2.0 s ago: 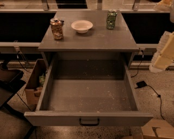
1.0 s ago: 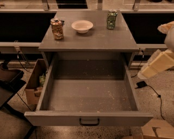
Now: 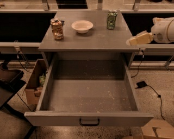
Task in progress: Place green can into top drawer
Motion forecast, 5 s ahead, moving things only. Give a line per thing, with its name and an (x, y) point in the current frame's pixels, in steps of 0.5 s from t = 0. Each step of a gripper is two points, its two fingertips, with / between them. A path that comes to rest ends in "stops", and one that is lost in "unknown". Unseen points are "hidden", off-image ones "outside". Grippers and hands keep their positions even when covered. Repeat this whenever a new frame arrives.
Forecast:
robot gripper: (127, 43)/(154, 20) (120, 40)/(146, 21) (112, 37)/(138, 23) (109, 32)/(134, 20) (109, 26)/(134, 15) (109, 22)/(134, 12) (108, 22)/(133, 12) (106, 21)/(131, 12) (105, 22)/(129, 14) (103, 22)/(126, 15) (99, 21)/(122, 14)

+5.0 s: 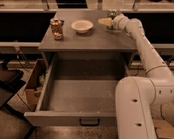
green can: (112, 20) (108, 20) (107, 20) (107, 20) (106, 20) (109, 18) (118, 15) (119, 16) (122, 18) (122, 17) (121, 23)
robot gripper: (99, 21)/(122, 14) (99, 20)/(115, 15) (99, 20)/(111, 16) (99, 20)/(110, 16) (98, 20)/(109, 17) (102, 19)/(112, 16) (111, 16)/(120, 12) (112, 17)/(121, 13) (114, 19)/(122, 15) (113, 19)/(121, 14) (112, 25)/(120, 20)

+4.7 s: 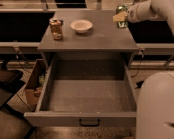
green can: (122, 17) (120, 26) (120, 29) (122, 31) (123, 42) (116, 57) (103, 67) (94, 71) (89, 74) (84, 76) (82, 76)
robot gripper: (113, 19)/(121, 14) (111, 28)/(119, 23) (111, 31)/(119, 26) (112, 34)/(121, 28) (113, 46)/(121, 38) (108, 61)/(115, 53) (96, 71)/(102, 62) (87, 77)/(93, 67) (83, 79)/(88, 69) (78, 82)/(83, 71) (76, 82)/(81, 72)

